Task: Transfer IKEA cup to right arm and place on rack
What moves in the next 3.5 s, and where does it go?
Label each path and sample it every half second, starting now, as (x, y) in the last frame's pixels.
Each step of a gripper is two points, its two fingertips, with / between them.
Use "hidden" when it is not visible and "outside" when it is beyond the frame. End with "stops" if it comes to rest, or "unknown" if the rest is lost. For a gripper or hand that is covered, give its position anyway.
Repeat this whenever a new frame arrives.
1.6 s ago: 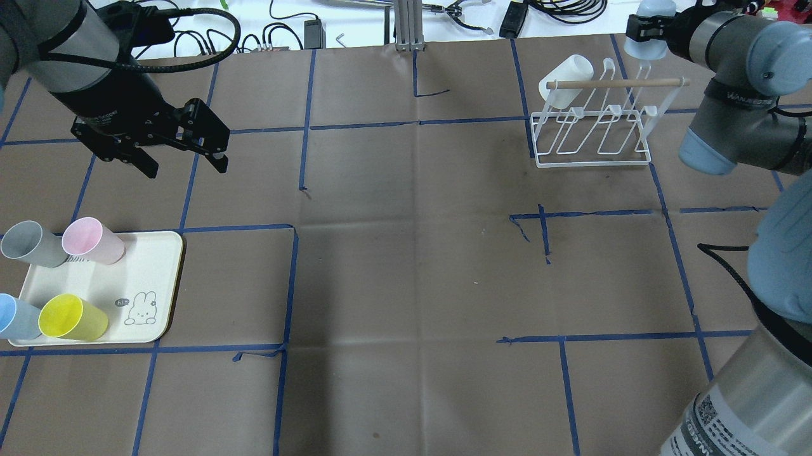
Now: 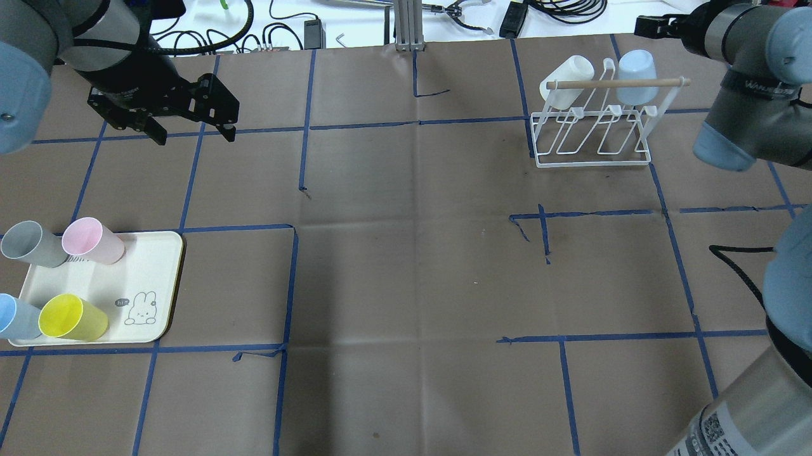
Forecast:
robot's right gripper: (641, 20)/(690, 18) (633, 17)/(683, 18) (591, 57)/(647, 57) (562, 92)/(628, 95) (552, 104)/(624, 99) stops

